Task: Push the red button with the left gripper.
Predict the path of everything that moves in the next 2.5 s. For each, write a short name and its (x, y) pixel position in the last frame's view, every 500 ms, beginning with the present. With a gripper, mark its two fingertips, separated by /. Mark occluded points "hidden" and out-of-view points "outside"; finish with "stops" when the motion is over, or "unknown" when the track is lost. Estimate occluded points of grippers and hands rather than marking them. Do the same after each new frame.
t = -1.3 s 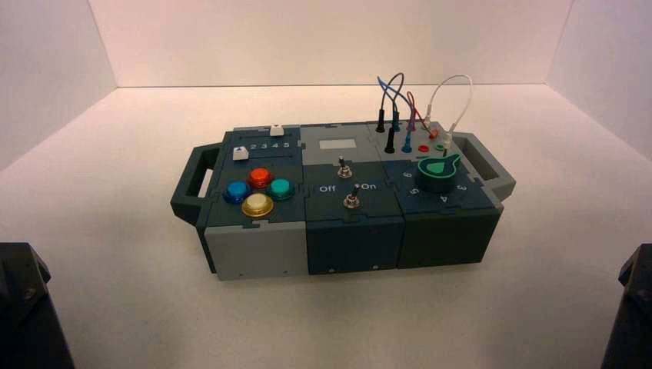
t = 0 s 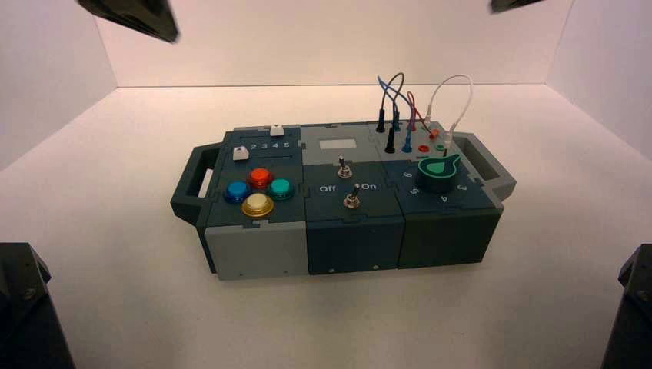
robot's left gripper: (163, 33)/(163, 33) (217, 92)/(217, 92) (248, 138)/(248, 138) (262, 159)/(262, 159) (265, 174)/(265, 174) (262, 173)/(262, 173)
robot's right gripper: outside (441, 26)/(442, 26) (427, 44)/(427, 44) stops

